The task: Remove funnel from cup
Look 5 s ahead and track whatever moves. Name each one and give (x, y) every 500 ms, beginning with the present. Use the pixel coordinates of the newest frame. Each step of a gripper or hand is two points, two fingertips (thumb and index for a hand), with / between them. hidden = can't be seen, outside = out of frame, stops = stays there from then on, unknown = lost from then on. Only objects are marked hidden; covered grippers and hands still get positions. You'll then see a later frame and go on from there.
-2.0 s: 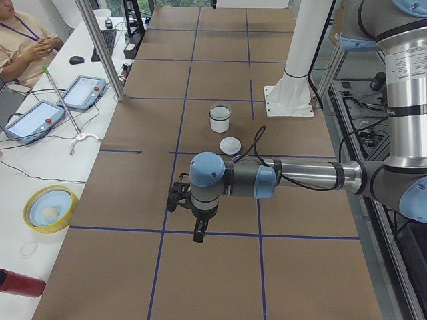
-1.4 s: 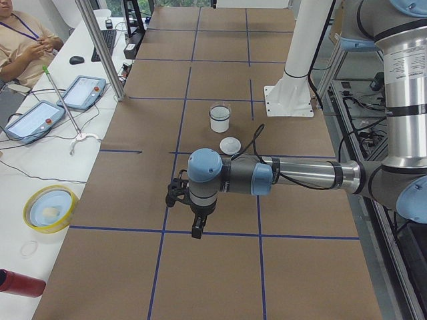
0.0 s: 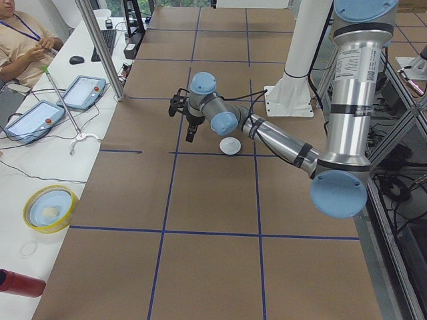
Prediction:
clear glass funnel: hidden hidden (220, 110) (219, 106) (219, 102) (211, 99) (182, 99) (164, 115) (160, 121) (159, 123) (158, 125)
robot's left gripper: (190, 140)/(195, 123) (209, 108)/(209, 94) (216, 106)/(214, 95) (217, 107)/(216, 102) (217, 101)/(217, 100) (208, 86)/(208, 85) (174, 89)/(174, 89) (155, 110)/(155, 109) (155, 117)/(153, 114) (169, 109)/(161, 94) (188, 108)/(185, 91)

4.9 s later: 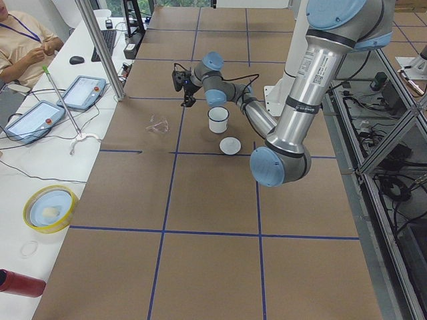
white round lid: (230, 145) (230, 145) (230, 145) (230, 145) (230, 145) (230, 145) (230, 145) (230, 145) (226, 135) (221, 124) (216, 113)
human hand on the left: (39, 48)/(46, 52) (40, 48)/(47, 52) (41, 48)/(47, 52) (42, 50)/(49, 54) (44, 53)/(50, 56) (50, 49)/(57, 51) (57, 44)/(65, 47) (57, 43)/(65, 45) (56, 44)/(64, 46) stops
human hand on the right: (46, 43)/(42, 48) (46, 42)/(42, 47) (46, 42)/(42, 46) (47, 43)/(43, 48) (48, 44)/(45, 49) (51, 41)/(46, 46) (53, 39)/(48, 43) stops
robot's left gripper: (184, 106)/(180, 90) (202, 120)/(203, 104) (223, 137)/(224, 123) (231, 147)/(230, 134) (228, 144)/(228, 136) (228, 145)/(228, 136) (229, 146)/(229, 138) (230, 146)/(230, 139) (229, 142)/(229, 137) (224, 133)/(225, 127) (217, 116)/(217, 110)

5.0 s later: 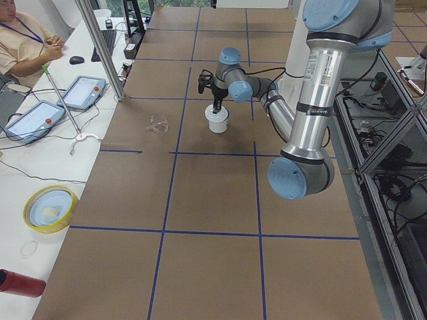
human hand on the left: (55, 45)/(62, 49) (54, 45)/(62, 48) (54, 44)/(62, 47) (55, 45)/(63, 47) (56, 45)/(65, 47) (56, 45)/(65, 47) (56, 45)/(64, 47) (39, 32)/(42, 32) (20, 17)/(16, 14) (13, 12)/(12, 8) (16, 12)/(21, 10)
human hand on the right: (53, 38)/(48, 43) (53, 38)/(48, 43) (53, 37)/(49, 42) (55, 38)/(51, 43) (57, 38)/(52, 44) (56, 39)/(52, 44) (54, 39)/(49, 44) (54, 40)/(52, 46) (53, 42)/(55, 49) stops
robot's left gripper: (216, 115)/(216, 110) (214, 107)/(213, 102) (216, 109)/(216, 105) (217, 110)/(217, 105) (218, 110)/(218, 106) (218, 112)/(218, 107) (218, 112)/(217, 108) (218, 112)/(217, 102) (209, 114)/(212, 101) (191, 148)/(200, 134) (194, 216)/(202, 195)

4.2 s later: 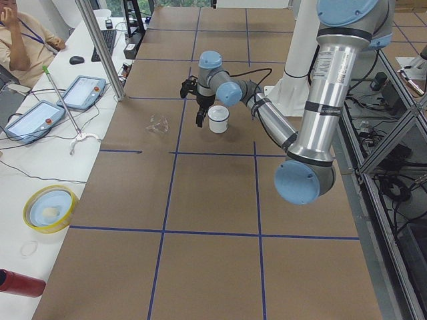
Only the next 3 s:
human hand on the left: (12, 11)/(7, 7) (14, 12)/(16, 9) (17, 12)/(24, 11) (22, 16)/(29, 15) (35, 26)/(43, 26) (55, 40)/(65, 42) (55, 42)/(64, 43)
human hand on the right: (53, 42)/(57, 50) (53, 42)/(57, 50) (53, 42)/(57, 50) (53, 42)/(57, 50) (54, 40)/(55, 47) (56, 37)/(50, 42) (56, 38)/(52, 42)
robot's left gripper: (203, 123)/(208, 110) (185, 171)/(196, 155) (200, 233)/(205, 210) (204, 242)/(208, 218) (203, 240)/(207, 215) (201, 237)/(206, 213) (201, 236)/(205, 212)

